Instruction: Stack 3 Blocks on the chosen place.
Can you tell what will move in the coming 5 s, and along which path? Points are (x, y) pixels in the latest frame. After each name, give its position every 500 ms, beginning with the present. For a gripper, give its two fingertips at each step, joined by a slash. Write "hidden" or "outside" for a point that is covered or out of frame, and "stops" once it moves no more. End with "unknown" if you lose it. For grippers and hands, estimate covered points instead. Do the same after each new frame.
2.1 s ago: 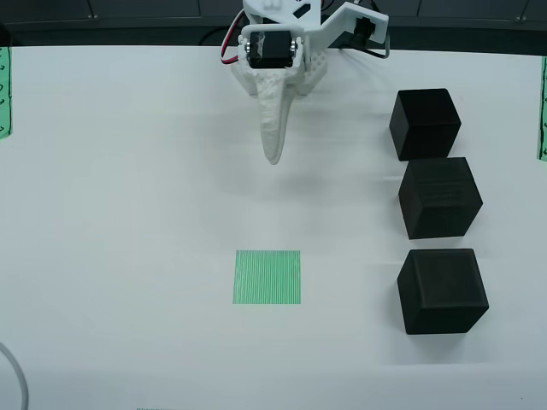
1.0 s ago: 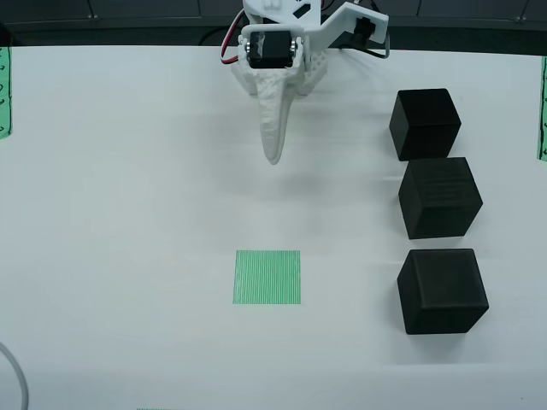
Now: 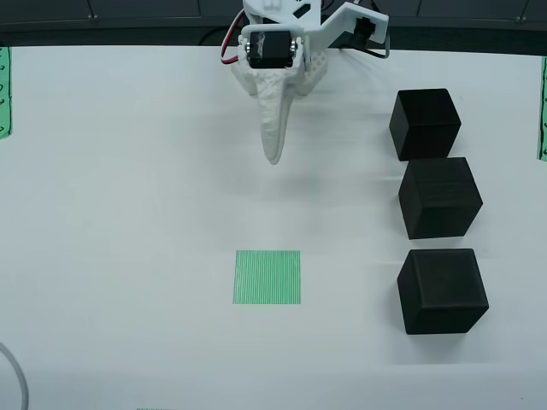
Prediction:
white robot gripper: (273, 159)/(273, 164) (277, 159)/(278, 164) (277, 150)/(278, 155) (353, 96)/(363, 91) (367, 95)/(382, 91) (366, 108)/(384, 107) (370, 166)/(400, 166) (374, 223)/(416, 226) (385, 247)/(464, 241) (393, 263)/(487, 252) (401, 282)/(496, 271)

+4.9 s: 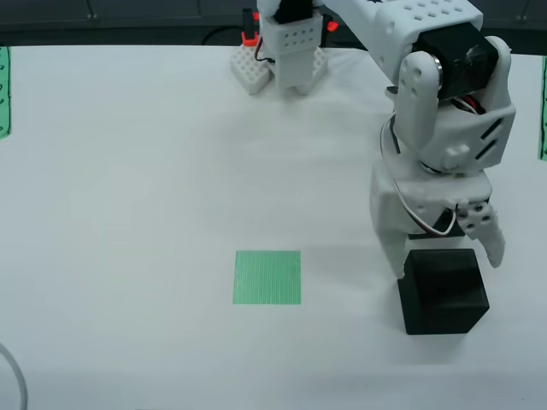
black cube: (442, 291) (442, 291) (438, 283) (368, 266) (288, 250) (254, 248) (251, 253) (259, 256) stops
white robot gripper: (400, 278)/(496, 266) (404, 295)/(497, 287) (402, 282)/(481, 282) (340, 250)/(407, 276) (276, 230)/(299, 268) (252, 235)/(251, 273) (250, 239)/(244, 278) (258, 242)/(255, 283) (261, 233)/(267, 280) (278, 191)/(331, 239) (361, 143)/(451, 137)

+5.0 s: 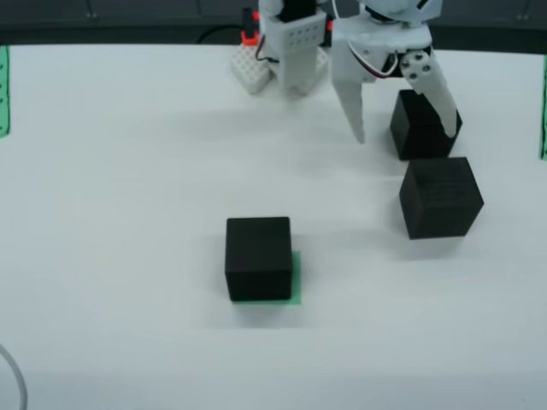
black cube: (439, 198) (439, 198) (440, 198) (441, 199) (429, 196) (344, 218) (287, 201) (276, 206) (264, 212) (255, 217) (254, 219)
white robot gripper: (361, 143)/(451, 137) (405, 179)/(496, 159) (406, 184)/(490, 175) (407, 190)/(485, 192) (398, 180)/(473, 198) (325, 196)/(364, 241) (279, 181)/(294, 225) (270, 187)/(280, 233) (262, 194)/(266, 240) (256, 199)/(256, 245) (256, 197)/(263, 244)

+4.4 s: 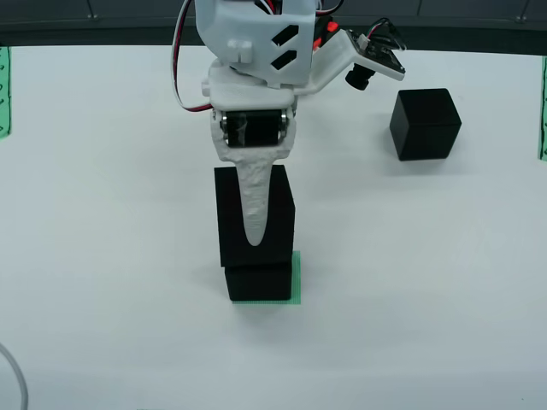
black cube: (425, 125) (425, 125) (425, 125) (425, 125) (425, 125) (425, 125) (425, 125) (420, 124) (403, 120) (375, 115) (329, 126)
white robot gripper: (256, 199)/(255, 245) (256, 197)/(262, 244) (256, 195)/(269, 243) (286, 172)/(319, 205) (359, 117)/(433, 115) (385, 117)/(464, 104) (397, 125)/(467, 114) (391, 121)/(457, 117) (368, 110)/(445, 112) (336, 98)/(418, 105) (291, 100)/(366, 114)

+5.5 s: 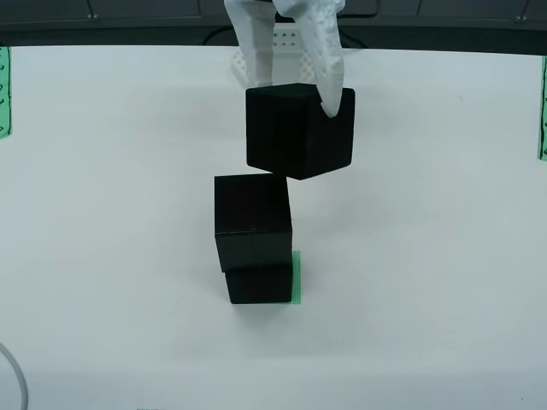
black cube: (300, 130) (290, 146) (253, 155) (248, 154) (249, 159) (251, 159) (247, 177) (246, 182) stops
white robot gripper: (263, 100)/(331, 117) (258, 116)/(312, 137) (242, 123)/(251, 147) (241, 122)/(242, 150) (242, 128)/(243, 158) (242, 130)/(243, 159) (234, 130)/(233, 158) (221, 98)/(233, 105) (249, 87)/(253, 90) (260, 109)/(261, 113) (264, 138)/(264, 143)

